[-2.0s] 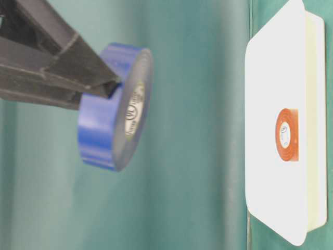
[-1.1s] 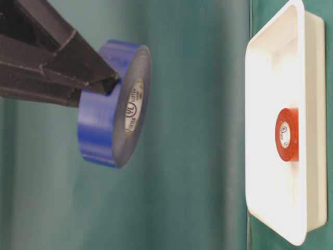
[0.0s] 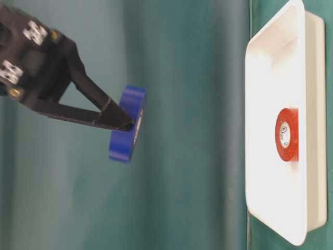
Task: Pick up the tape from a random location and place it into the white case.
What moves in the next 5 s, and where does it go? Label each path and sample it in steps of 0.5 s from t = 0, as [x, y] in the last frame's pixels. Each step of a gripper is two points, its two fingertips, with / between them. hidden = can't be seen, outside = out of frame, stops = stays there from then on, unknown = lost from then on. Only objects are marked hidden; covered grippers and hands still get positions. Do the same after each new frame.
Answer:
blue tape roll: [128, 124] [134, 116] [143, 103] [151, 73] [149, 69] [150, 69] [150, 69] [154, 68] [162, 67] [170, 66] [214, 73]
right gripper: [132, 124]/[130, 128] [139, 121]/[137, 123] [147, 110]/[145, 110] [156, 79]/[154, 79] [155, 74]/[153, 74] [155, 74]/[153, 74] [156, 74]/[153, 74] [160, 74]/[158, 74] [168, 73]/[166, 73] [177, 72]/[174, 72] [223, 78]/[220, 78]

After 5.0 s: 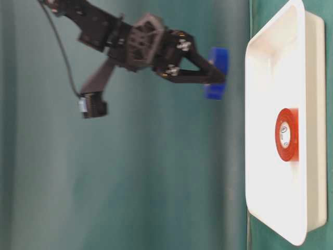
blue tape roll: [216, 73] [262, 74] [265, 72] [289, 70] stops
right gripper: [225, 79]/[222, 78] [275, 79]/[271, 78] [278, 76]/[274, 76] [273, 78]/[267, 78] [245, 77]/[239, 78] [217, 75]/[207, 78] [188, 72]/[176, 78] [154, 44]/[144, 49] [117, 9]/[111, 12] outside outside

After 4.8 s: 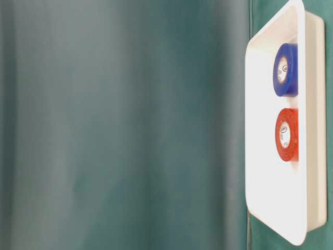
left gripper: outside outside outside outside outside outside outside outside [159, 51]/[158, 65] [187, 51]/[181, 67] [197, 52]/[189, 69]

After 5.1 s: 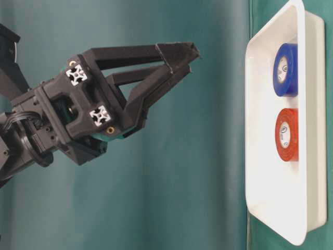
teal tape roll: hidden hidden hidden hidden hidden hidden hidden hidden hidden [312, 83] [216, 78]
left gripper: [198, 52]/[190, 69] [199, 53]/[190, 70] [211, 54]/[203, 71] [262, 58]/[257, 74] [313, 61]/[311, 77] [332, 65]/[332, 80] outside outside outside [315, 82]/[314, 86] [228, 79]/[224, 83]

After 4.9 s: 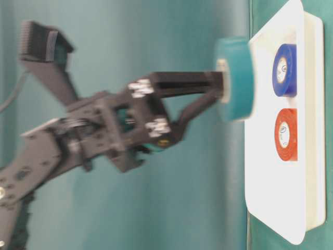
teal tape roll: [235, 79] [141, 73] [139, 86] [136, 98] [134, 119] [134, 180] [133, 240] [145, 212] [149, 200] [150, 199] [180, 193]
left gripper: [247, 79]/[242, 83] [156, 76]/[152, 80] [154, 88]/[150, 91] [152, 99]/[149, 103] [151, 119]/[147, 123] [150, 177]/[146, 180] [149, 234]/[146, 236] [155, 212]/[153, 213] [158, 201]/[156, 202] [159, 201]/[156, 201] [188, 195]/[185, 195]

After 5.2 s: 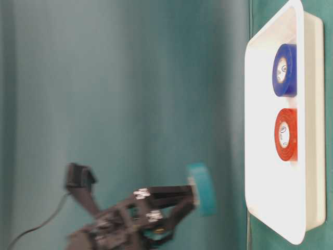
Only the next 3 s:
teal tape roll: [201, 189] [271, 190] [272, 191] [289, 184] stops
left gripper: [210, 191]/[207, 191] [278, 192]/[274, 191] [279, 193]/[275, 192] [277, 188]/[271, 186] [236, 190]/[231, 195] [203, 188]/[198, 196] [200, 187]/[195, 182]

